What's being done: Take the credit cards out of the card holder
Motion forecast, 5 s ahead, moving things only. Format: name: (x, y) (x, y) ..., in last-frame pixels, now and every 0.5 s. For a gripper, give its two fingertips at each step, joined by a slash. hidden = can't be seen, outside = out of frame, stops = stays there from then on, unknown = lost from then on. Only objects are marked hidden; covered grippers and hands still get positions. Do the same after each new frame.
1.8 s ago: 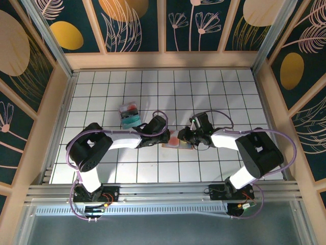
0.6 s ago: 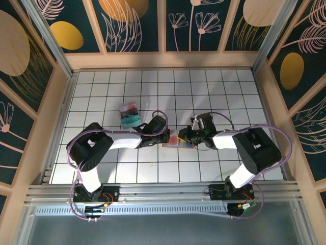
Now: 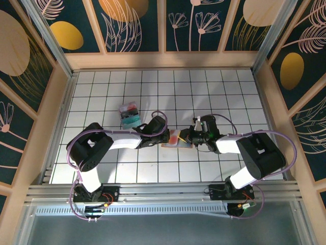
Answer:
red and white credit card: (174, 138) (175, 138) (177, 138) (177, 138) (177, 137) (183, 130) (188, 123) (190, 117) (188, 113) (187, 112) (183, 109)
robot's left gripper: (168, 135)/(169, 135) (168, 135)/(169, 135) (169, 137)/(169, 137) (169, 138)/(169, 138) (169, 137)/(169, 137) (166, 136)/(170, 137) (160, 118)/(173, 118) (162, 108)/(174, 108) (178, 113)/(184, 114) (184, 111)/(184, 111) (172, 104)/(172, 104)
robot's right gripper: (178, 135)/(178, 136) (180, 134)/(180, 135) (182, 135)/(182, 135) (179, 134)/(181, 135) (181, 135)/(181, 135) (187, 131)/(187, 131) (192, 121)/(192, 121) (194, 116)/(194, 116) (191, 112)/(191, 112) (191, 112)/(191, 112) (191, 113)/(195, 113)

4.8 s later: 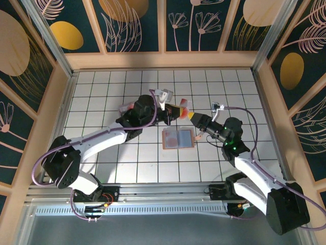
red and white credit card: (183, 109) hidden hidden hidden hidden hidden hidden hidden hidden (141, 108) (141, 109)
clear card stand with cards: (130, 116) (130, 116) (130, 116) (130, 116) (130, 116) (130, 116) (130, 116) (133, 118) (138, 119) (143, 119) (143, 119)
robot's left gripper: (182, 108)/(182, 108) (155, 98)/(155, 99) (139, 103)/(139, 103) (127, 106)/(127, 106) (125, 107)/(125, 107) (126, 107)/(126, 107) (130, 108)/(130, 108) (131, 109)/(131, 109) (138, 111)/(138, 111) (140, 109)/(142, 114) (135, 98)/(139, 105)
robot's right gripper: (189, 114)/(192, 114) (195, 112)/(201, 113) (201, 114)/(211, 116) (204, 113)/(214, 116) (205, 112)/(215, 116) (205, 112)/(215, 116) (205, 112)/(215, 116) (205, 112)/(215, 116) (205, 112)/(215, 116) (205, 112)/(215, 116) (204, 114)/(212, 117)

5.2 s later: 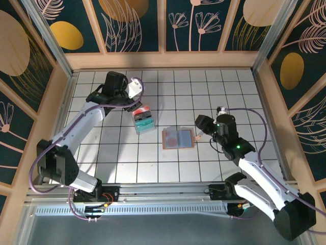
robot's left gripper: (130, 88)/(139, 101) (119, 94)/(137, 98) (119, 110)/(136, 109) (114, 115)/(131, 110) (111, 114)/(128, 108) (111, 115)/(128, 109) (119, 113)/(136, 109) (140, 119)/(159, 120) (151, 128)/(165, 130) (157, 132)/(167, 134) (165, 134)/(172, 135)
robot's right gripper: (199, 118)/(206, 120) (181, 131)/(188, 131) (169, 139)/(176, 137) (167, 141)/(175, 139) (169, 141)/(175, 140) (172, 139)/(174, 138) (182, 136)/(187, 135) (191, 137)/(196, 138) (193, 135)/(197, 136) (188, 126)/(193, 127) (187, 130)/(191, 131)

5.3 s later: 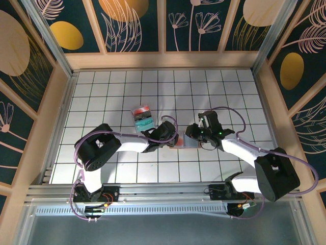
robot's left gripper: (170, 134)/(176, 136) (167, 137)/(173, 138) (168, 137)/(173, 137) (168, 138)/(172, 138) (168, 138)/(171, 139) (168, 138)/(171, 139) (168, 138)/(170, 139) (168, 138)/(170, 138) (169, 135)/(173, 135) stops
robot's right gripper: (187, 131)/(189, 132) (187, 139)/(189, 140) (185, 140)/(188, 141) (183, 140)/(186, 141) (182, 140)/(184, 141) (181, 139)/(182, 139) (181, 137)/(181, 137) (184, 137)/(184, 137) stops

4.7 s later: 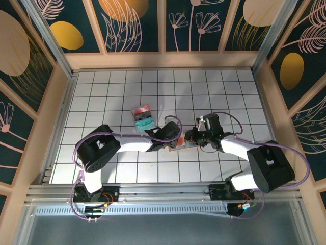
red and white credit card: (180, 139) (180, 139) (180, 139) (180, 139) (184, 137) (188, 131) (186, 119) (182, 116) (181, 116) (180, 112) hidden
robot's left gripper: (173, 136)/(175, 136) (173, 136)/(174, 137) (173, 136)/(175, 136) (173, 136)/(174, 136) (170, 136)/(176, 137) (166, 128)/(179, 130) (160, 118)/(173, 118) (170, 113)/(177, 115) (178, 113)/(179, 114) (180, 113)/(180, 113) (164, 100)/(164, 100)
robot's right gripper: (184, 137)/(184, 137) (184, 138)/(185, 138) (180, 137)/(182, 138) (182, 138)/(182, 138) (186, 137)/(187, 137) (190, 132)/(191, 132) (190, 120)/(190, 120) (186, 117)/(186, 117) (185, 117)/(185, 117) (185, 118)/(186, 117) (186, 119)/(189, 119)

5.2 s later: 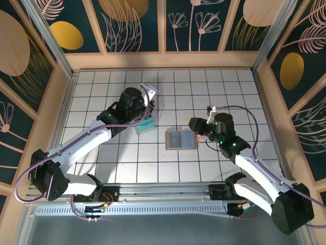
robot's left gripper: (151, 98)/(152, 99) (141, 102)/(142, 102) (140, 109)/(140, 110) (142, 109)/(142, 109) (143, 108)/(143, 109) (141, 106)/(143, 112) (137, 92)/(144, 102) (123, 94)/(141, 100) (122, 105)/(139, 104) stops
robot's right gripper: (189, 120)/(194, 121) (195, 121)/(202, 123) (201, 118)/(209, 120) (201, 118)/(209, 121) (201, 118)/(210, 121) (201, 118)/(209, 121) (197, 122)/(203, 124) (179, 131)/(185, 131) (168, 139)/(176, 138) (169, 142)/(178, 140) (170, 141)/(175, 140)

